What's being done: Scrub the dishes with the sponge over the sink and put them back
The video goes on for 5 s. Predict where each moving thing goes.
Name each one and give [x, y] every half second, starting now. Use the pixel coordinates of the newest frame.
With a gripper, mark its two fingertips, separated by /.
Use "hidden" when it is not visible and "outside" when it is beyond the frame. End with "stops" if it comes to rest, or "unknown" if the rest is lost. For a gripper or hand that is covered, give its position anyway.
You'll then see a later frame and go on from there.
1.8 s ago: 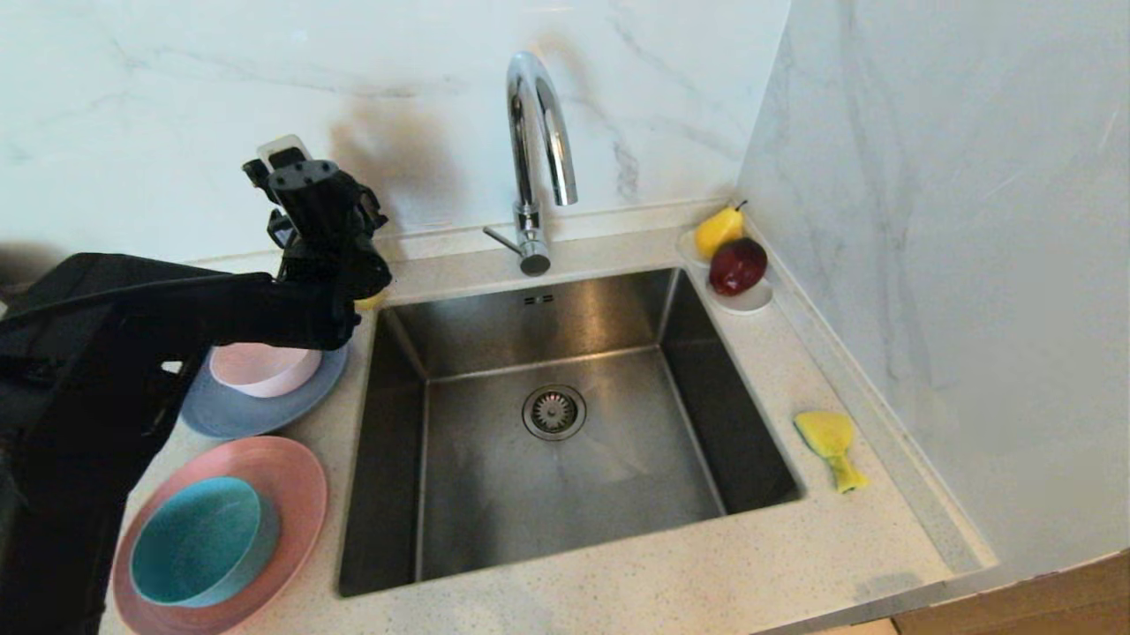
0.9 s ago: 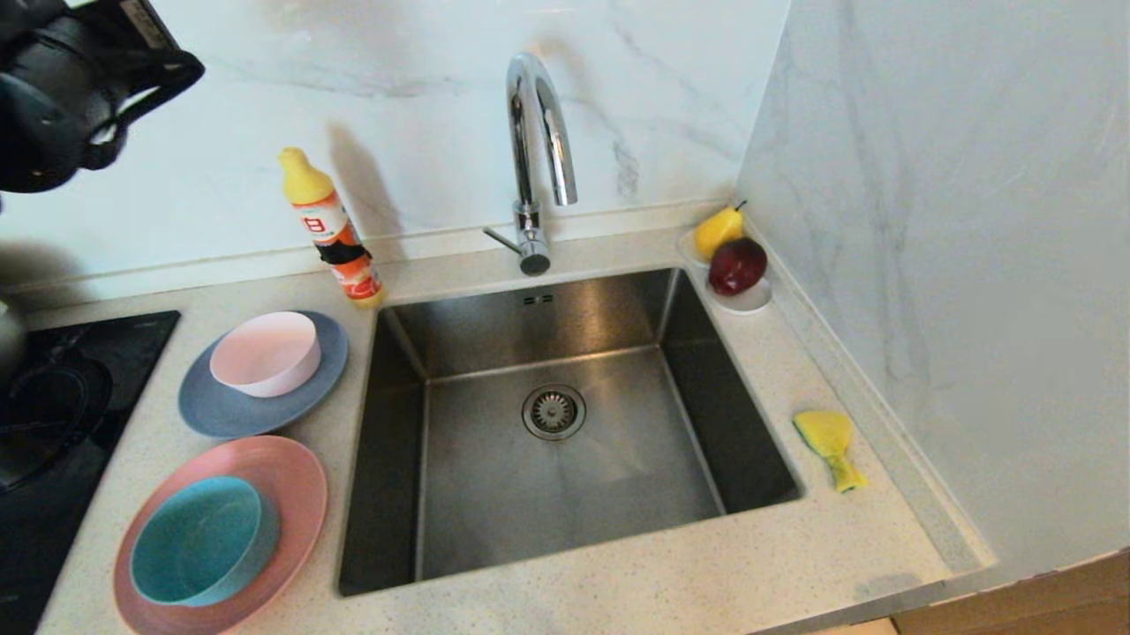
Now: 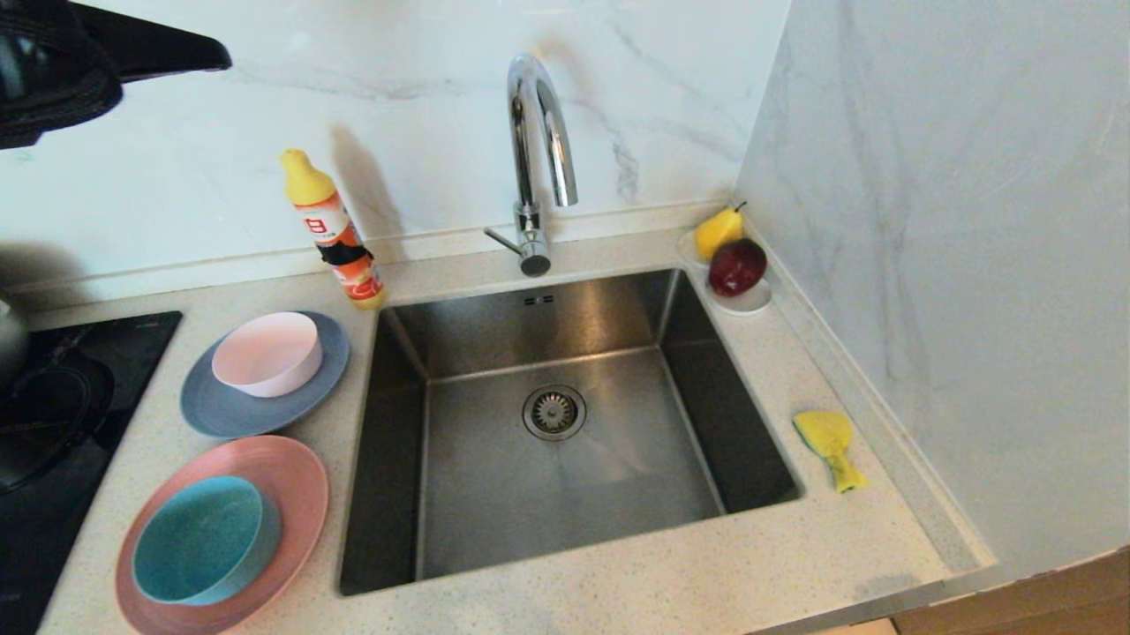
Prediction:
robot's left gripper: [214, 53]/[215, 52] [412, 100]/[413, 100] [476, 154]/[477, 154] [492, 194]/[493, 193] [487, 205]/[488, 205] [478, 215]/[479, 215] [481, 223]/[482, 223] [482, 228]/[483, 228] [482, 241]/[483, 241] [475, 225]/[476, 225] [475, 215]/[476, 214]

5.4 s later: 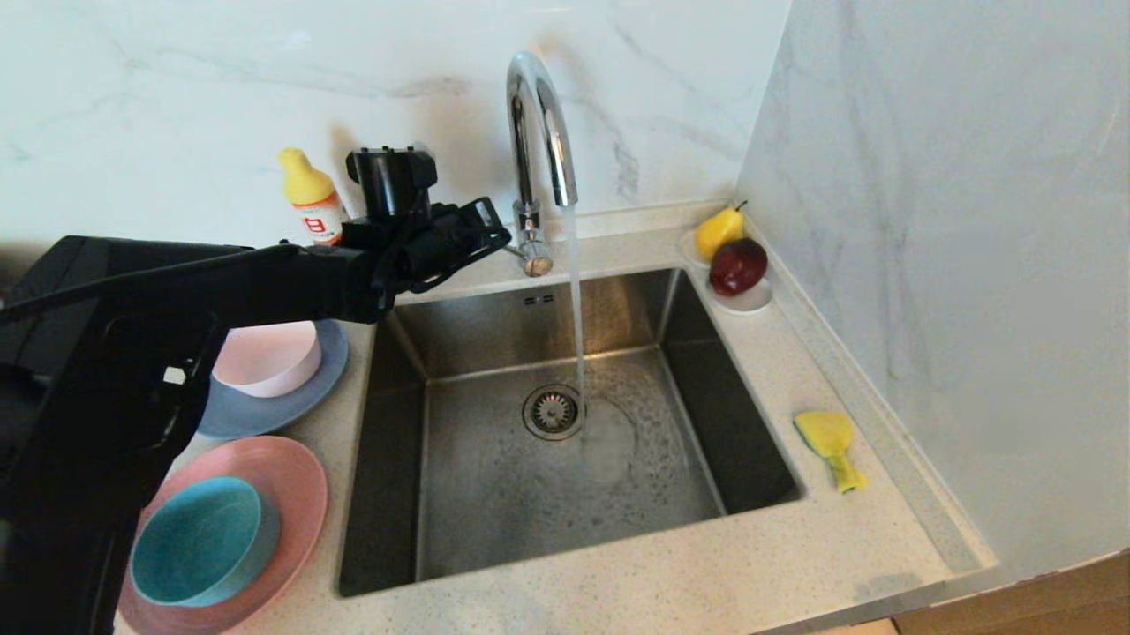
robot's left gripper: [489, 220]/[490, 220] [493, 230]/[494, 230] [494, 240]/[494, 240] [475, 211]/[475, 211] [393, 99]/[394, 99] [147, 35]/[148, 35] outside outside outside stops

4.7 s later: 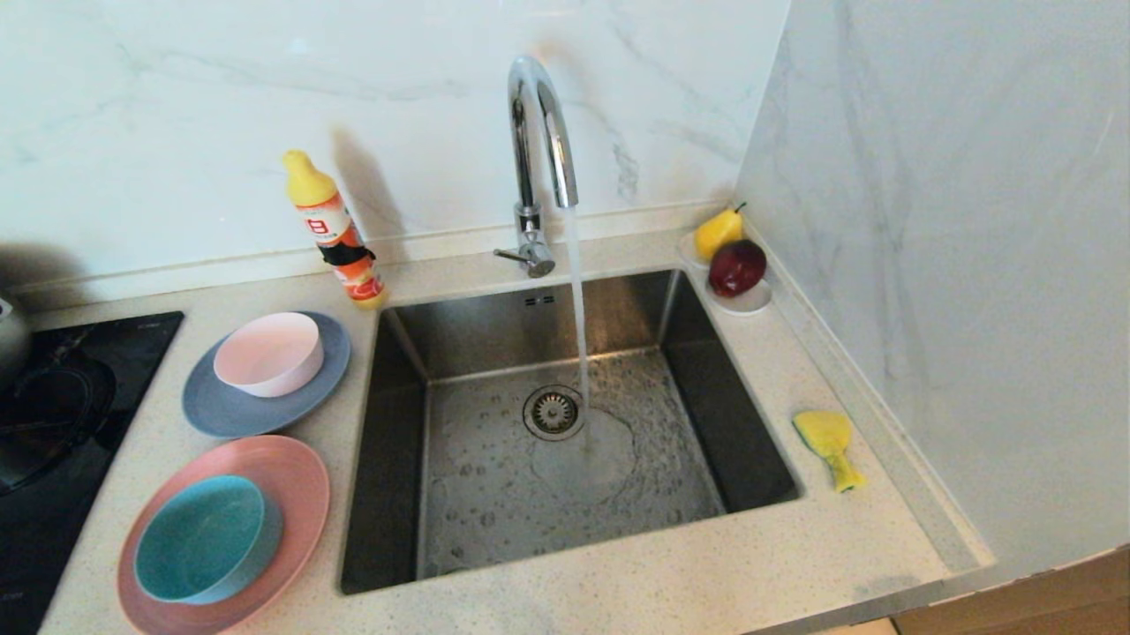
robot's right gripper: outside outside outside [760, 417]/[760, 416] outside outside outside outside [1049, 358]/[1049, 357] [955, 340]/[956, 340] [912, 383]/[914, 383]

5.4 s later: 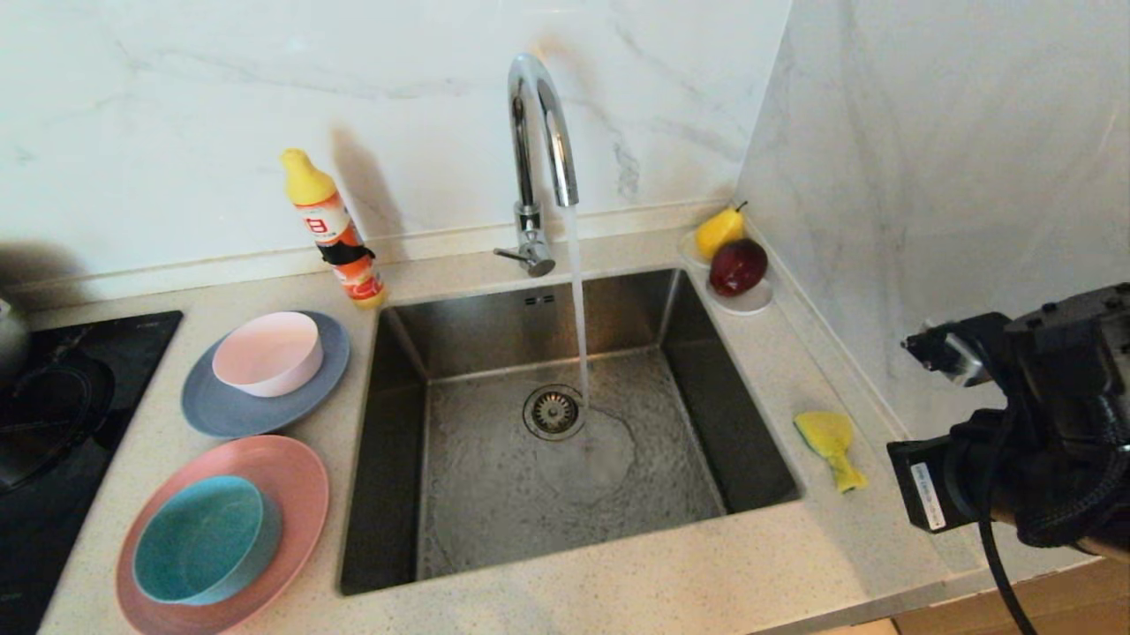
robot's right gripper: [901, 448]/[903, 447] [890, 510]/[892, 510] [876, 547]/[885, 545] [830, 538]/[901, 535] [817, 529]/[908, 532] [805, 506]/[899, 514] [792, 500]/[885, 509] [793, 483]/[883, 490] [799, 473]/[882, 480] [836, 479]/[847, 480] [840, 477]/[842, 478]

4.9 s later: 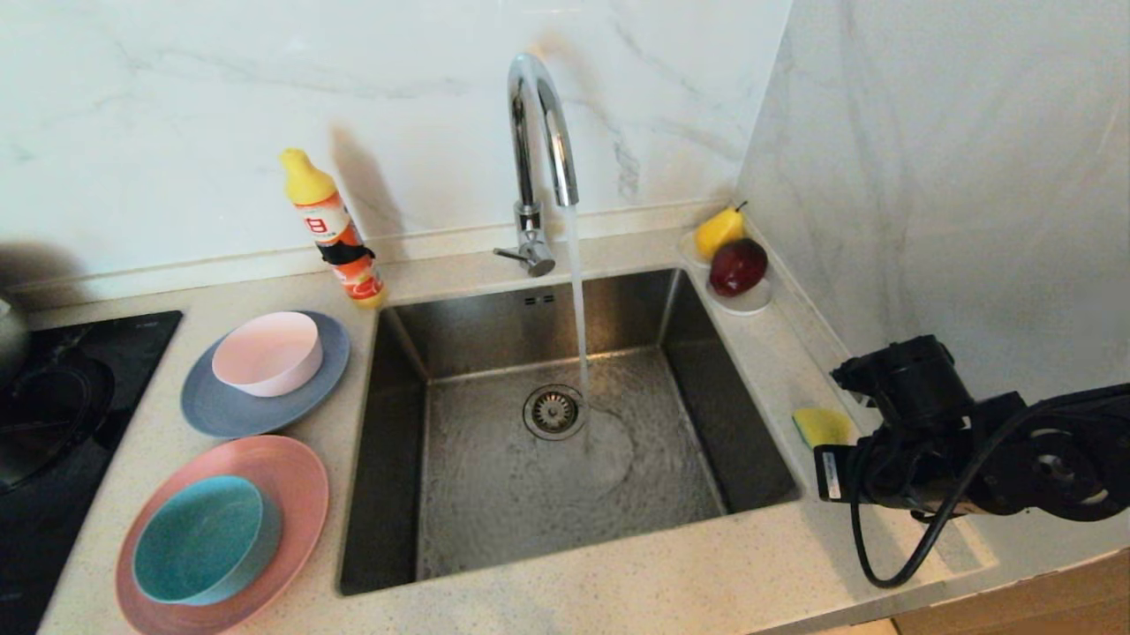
yellow and green sponge: [830, 444] [836, 446] [836, 452] [833, 453] [833, 453] [835, 454] [839, 455] [840, 453] [819, 453] [796, 475] [798, 489]
robot's right gripper: [840, 478]/[841, 479] [848, 472]/[850, 472] [844, 486]/[856, 487] [818, 483]/[880, 485] [807, 476]/[888, 480] [813, 470]/[875, 473] [843, 471]/[845, 471] [845, 464]/[847, 464] [832, 459]/[834, 459] [808, 489]/[810, 488] [809, 501]/[810, 501]

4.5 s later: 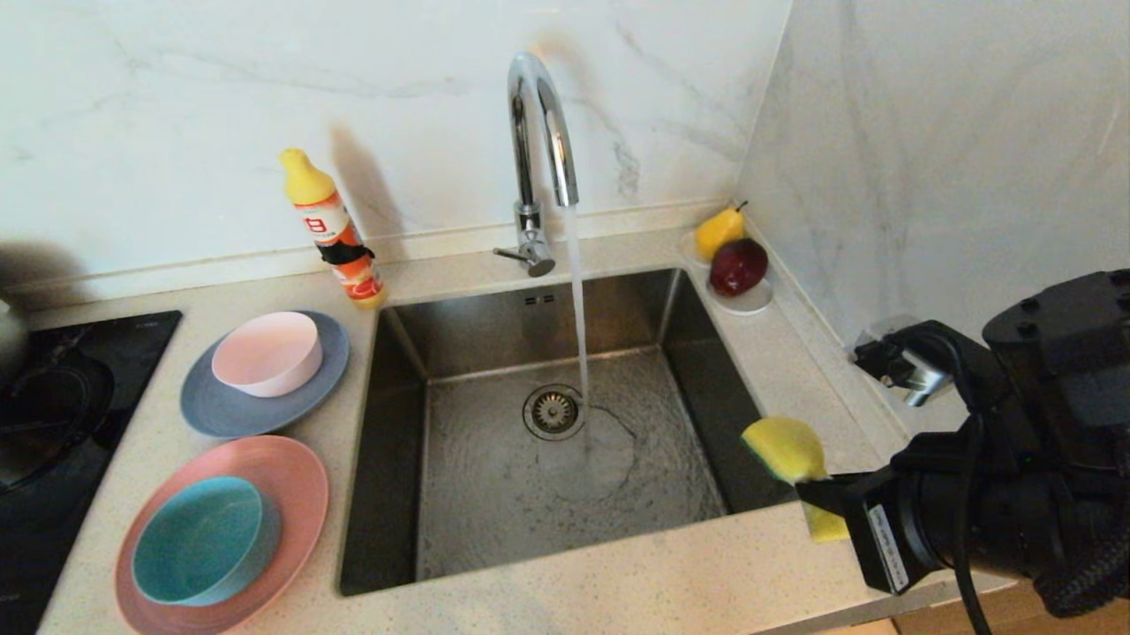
yellow and green sponge: [796, 474] [798, 488] [804, 501] [799, 499] [787, 487] [774, 475] [775, 473] stops
robot's left gripper: outside outside outside outside outside [89, 317]/[91, 316] [143, 366]/[186, 349] [160, 380]/[230, 346] [199, 381]/[272, 342] [208, 381]/[281, 340] [210, 387]/[283, 347]
robot's right gripper: [809, 486]/[811, 485] [808, 499]/[810, 498] [815, 520]/[817, 519] [816, 510]/[818, 509] [791, 487]/[792, 487] [785, 486]/[787, 485] [785, 486]/[786, 485] [785, 487]/[787, 486] [788, 481]/[790, 480] stops

